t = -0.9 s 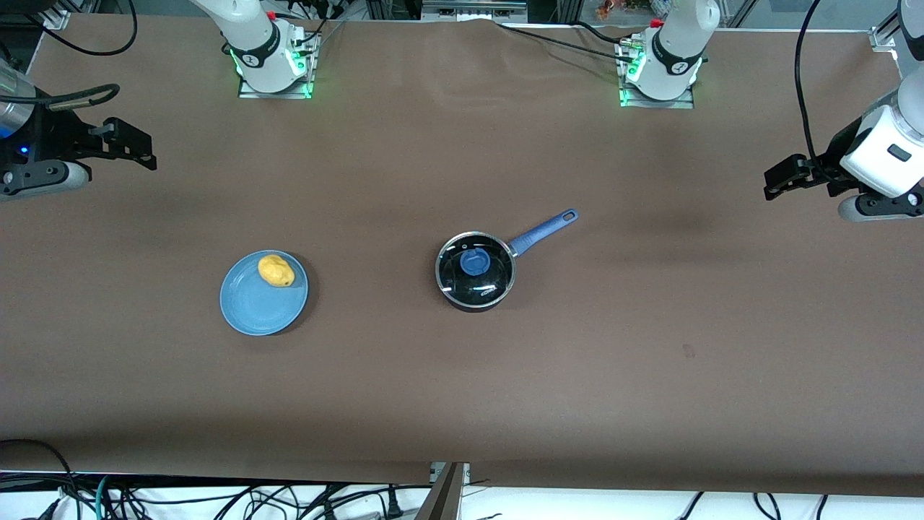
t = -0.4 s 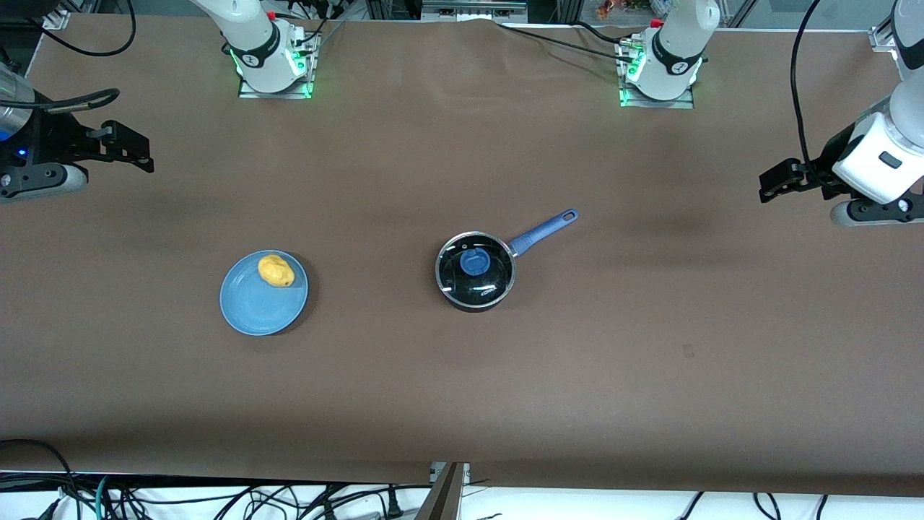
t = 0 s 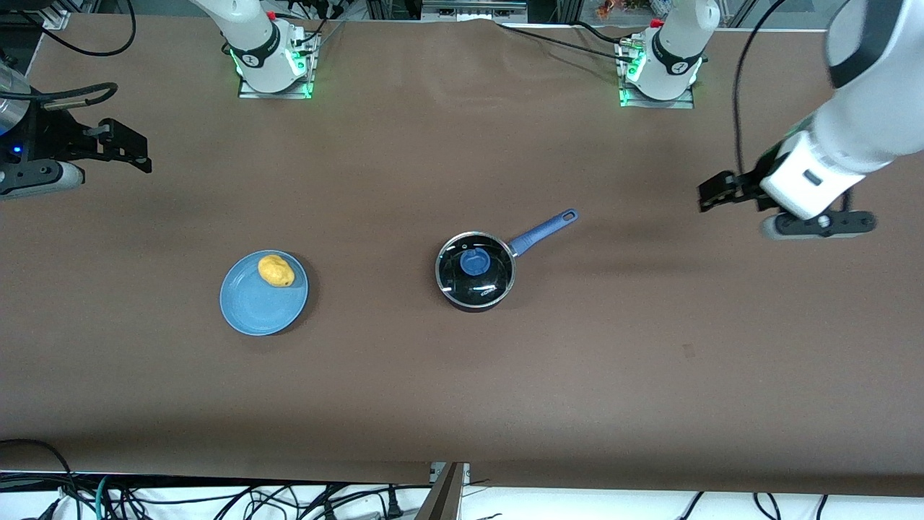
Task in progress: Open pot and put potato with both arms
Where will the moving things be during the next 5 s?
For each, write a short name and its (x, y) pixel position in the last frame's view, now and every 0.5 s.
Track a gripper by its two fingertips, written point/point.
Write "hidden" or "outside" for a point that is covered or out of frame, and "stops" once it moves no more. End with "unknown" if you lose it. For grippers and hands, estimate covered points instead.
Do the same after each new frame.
glass lid with blue knob: (475, 269) (475, 269) (475, 269) (475, 269) (475, 269) (476, 270) (489, 277) (531, 293) (627, 311) (689, 303) (690, 289)
robot's left gripper: (704, 206)/(757, 205) (551, 238)/(596, 232) (470, 241)/(512, 234) (455, 262)/(495, 253) (450, 260)/(489, 252) (458, 262)/(487, 255) (463, 263)/(488, 257) (501, 287)/(528, 280) (610, 300)/(638, 299) (677, 292)/(703, 295) (682, 278)/(704, 281)
robot's right gripper: (86, 177)/(147, 168) (87, 182)/(148, 173) (91, 183)/(153, 173) (95, 183)/(156, 173) (92, 183)/(154, 173) (99, 194)/(160, 184) (128, 221)/(184, 211) (212, 263)/(258, 250) (252, 281)/(289, 260) (255, 280)/(288, 258) (259, 276)/(279, 263)

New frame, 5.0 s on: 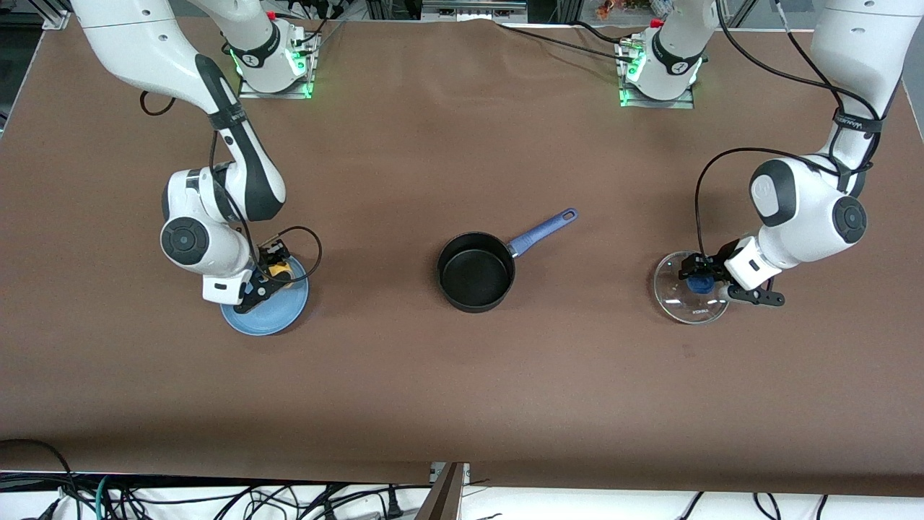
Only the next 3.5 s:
yellow potato: (276, 270) (275, 272) (347, 265) (416, 261) (463, 263) (486, 272) (476, 286) (469, 290)
robot's left gripper: (682, 277)/(703, 281) (675, 275)/(697, 278) (702, 271)/(735, 278) (750, 240)/(796, 243) (793, 198)/(851, 201) (756, 192)/(814, 194) (774, 194)/(830, 193) (773, 194)/(829, 193)
robot's right gripper: (259, 276)/(279, 263) (255, 278)/(273, 266) (322, 262)/(343, 255) (421, 253)/(443, 252) (460, 258)/(483, 260) (435, 269)/(475, 275) (329, 268)/(374, 279) (191, 209)/(241, 214)

